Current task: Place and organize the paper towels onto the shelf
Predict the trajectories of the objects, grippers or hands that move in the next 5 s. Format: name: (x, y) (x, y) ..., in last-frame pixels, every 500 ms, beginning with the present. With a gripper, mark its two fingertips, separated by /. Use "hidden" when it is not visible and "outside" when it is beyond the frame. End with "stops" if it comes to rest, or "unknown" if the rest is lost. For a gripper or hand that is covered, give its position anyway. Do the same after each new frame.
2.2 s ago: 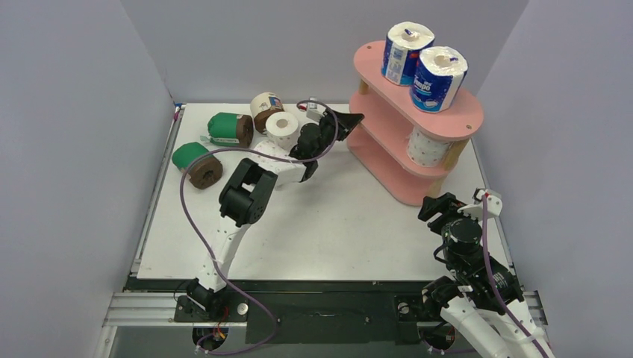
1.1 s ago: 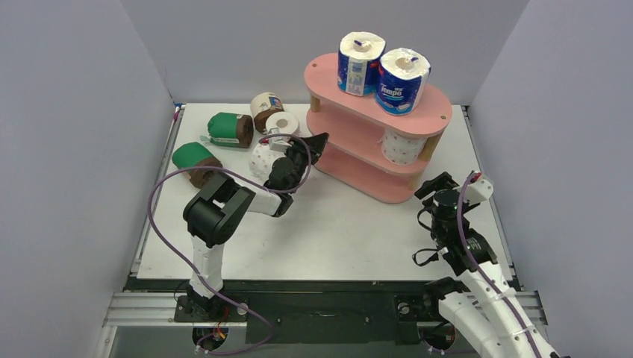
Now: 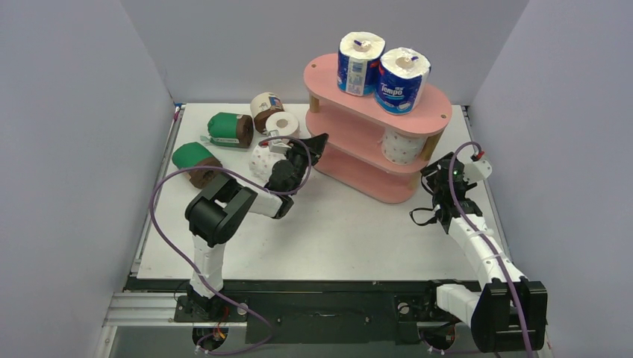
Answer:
pink three-tier shelf: (377, 128) (374, 122) (372, 117) (375, 105) stops
blue wrapped paper roll: (360, 63) (358, 59) (355, 54) (361, 45) stops
blue wrapped Tempo paper roll: (403, 81) (401, 74) (399, 66) (404, 52) stops
white dotted paper roll: (403, 143) (402, 135) (402, 126) (407, 109) stops
robot's left gripper: (325, 136)/(326, 134) (325, 136)/(326, 134) (325, 131)/(327, 129) (335, 125)/(337, 123) (338, 124)/(339, 123) (331, 135)/(343, 129) (286, 161)/(306, 149) (238, 196)/(258, 178) (237, 182)/(252, 162) (227, 194)/(242, 172) (221, 214)/(238, 192)
robot's right gripper: (430, 166)/(440, 180) (432, 165)/(441, 179) (430, 151)/(439, 165) (421, 137)/(430, 151) (424, 134)/(432, 149) (438, 139)/(446, 155) (403, 170)/(417, 181) (368, 197)/(385, 202) (334, 189)/(351, 196) (284, 158)/(297, 167) (271, 155)/(284, 164)

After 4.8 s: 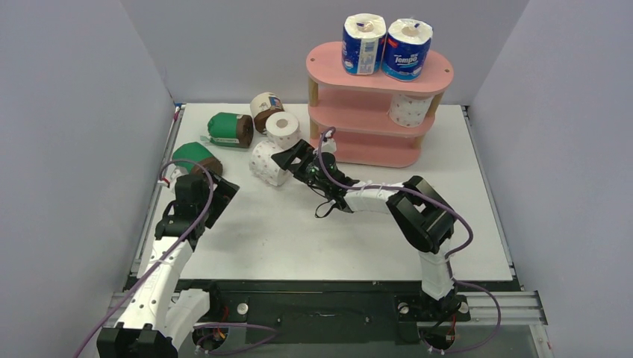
white dotted paper roll: (272, 163) (272, 163) (272, 163) (271, 164) (278, 170) (315, 181) (353, 200) (352, 210) (348, 215) stops
robot's left gripper: (221, 209)/(237, 186) (222, 217)/(238, 195) (222, 220)/(238, 198) (222, 221)/(238, 198) (222, 220)/(238, 198) (232, 217)/(247, 197) (259, 215)/(278, 200) (268, 215)/(287, 202) (274, 214)/(295, 203) (275, 211)/(296, 200) (302, 201)/(326, 196)
robot's right gripper: (272, 156)/(285, 166) (273, 158)/(286, 168) (270, 159)/(282, 169) (272, 161)/(278, 165) (281, 168)/(285, 171) (319, 181)/(326, 181) (345, 211)/(351, 207) (341, 217)/(347, 213) (338, 222)/(346, 216) (338, 219)/(357, 208) (386, 204)/(403, 211)

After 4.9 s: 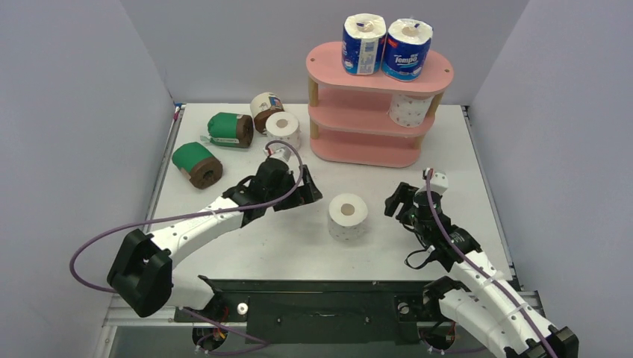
white dotted paper roll: (347, 217) (347, 217) (347, 217) (347, 217) (347, 217) (347, 216) (351, 203) (360, 172) (367, 138) (367, 128) (367, 121)
robot's left gripper: (298, 201)/(322, 195) (315, 209)/(340, 207) (312, 211)/(337, 206) (289, 214)/(313, 205) (269, 232)/(291, 219) (269, 235)/(290, 223) (267, 235)/(288, 223) (276, 218)/(297, 205) (295, 182)/(313, 172) (314, 145)/(333, 147) (326, 127)/(347, 135)
robot's right gripper: (386, 201)/(404, 207) (379, 204)/(394, 212) (357, 206)/(374, 208) (339, 205)/(354, 201) (329, 215)/(342, 206) (332, 220)/(341, 213) (335, 218)/(340, 214) (353, 168)/(360, 165) (358, 130)/(366, 128) (357, 117)/(364, 115) (357, 114)/(365, 112)

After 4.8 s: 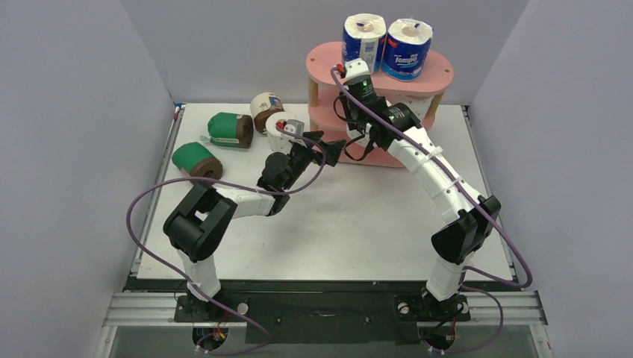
white dotted paper roll: (367, 122) (367, 119) (368, 117) (370, 115) (371, 115) (372, 115) (372, 115) (372, 114) (373, 111) (374, 106) (373, 105)
robot's left gripper: (324, 131)/(344, 139) (337, 126)/(358, 138) (343, 121)/(365, 133) (346, 119)/(367, 131) (348, 118)/(369, 129) (349, 116)/(370, 127) (350, 114)/(370, 125) (350, 111)/(370, 123) (352, 107)/(373, 118) (353, 101)/(374, 112) (353, 101)/(374, 111)
robot's right gripper: (356, 115)/(363, 113) (357, 108)/(364, 107) (356, 108)/(364, 107) (358, 104)/(365, 103) (360, 104)/(367, 103) (357, 101)/(371, 99) (356, 98)/(373, 96) (406, 128)/(425, 130) (406, 169)/(420, 172) (408, 178)/(422, 181) (412, 179)/(425, 183)

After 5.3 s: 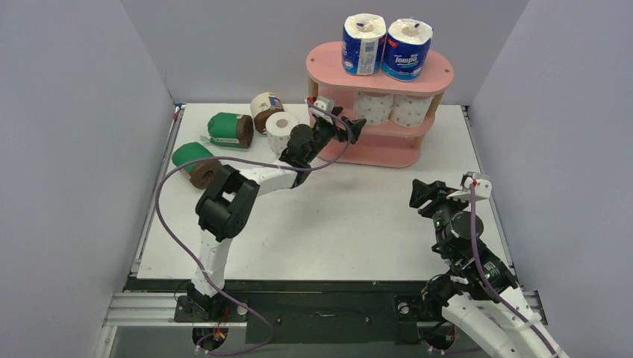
white dotted paper roll: (283, 133) (283, 133) (283, 133) (283, 133) (283, 133) (283, 133) (283, 136) (285, 157) (299, 172) (313, 186) (315, 188)
robot's left gripper: (343, 107)/(365, 117) (283, 123)/(310, 123) (227, 153)/(246, 134) (251, 152)/(265, 132) (262, 143)/(279, 125) (266, 141)/(280, 127) (272, 136)/(276, 132) (271, 156)/(276, 152) (297, 177)/(304, 175) (302, 183)/(309, 181) (297, 180)/(318, 174)
robot's right gripper: (414, 180)/(427, 183) (410, 186)/(423, 191) (397, 193)/(409, 198) (397, 197)/(409, 202) (397, 198)/(409, 203) (398, 198)/(410, 203) (399, 198)/(411, 202) (400, 199)/(412, 203) (389, 198)/(402, 201) (380, 205)/(392, 207) (370, 203)/(384, 205)

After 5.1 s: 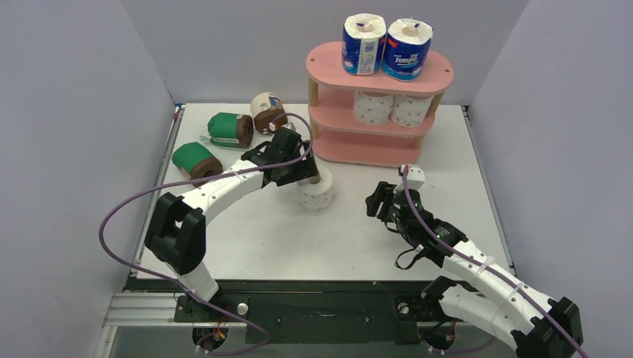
white dotted paper roll: (315, 188) (314, 188) (314, 188) (314, 188) (314, 188) (315, 190) (326, 191) stops
robot's left gripper: (297, 179)/(318, 173) (263, 189)/(283, 179) (255, 204)/(274, 193) (258, 207)/(277, 196) (259, 209)/(277, 198) (259, 210)/(278, 199) (260, 208)/(278, 197) (261, 211)/(278, 199) (261, 211)/(279, 199) stops
robot's right gripper: (367, 199)/(381, 202) (335, 182)/(350, 186) (320, 177)/(335, 179) (320, 180)/(333, 181) (320, 179)/(328, 180) (323, 179)/(327, 180) (345, 150)/(345, 150) (356, 161)/(364, 164) (340, 172)/(360, 179) (338, 178)/(351, 181) (334, 181)/(350, 185)

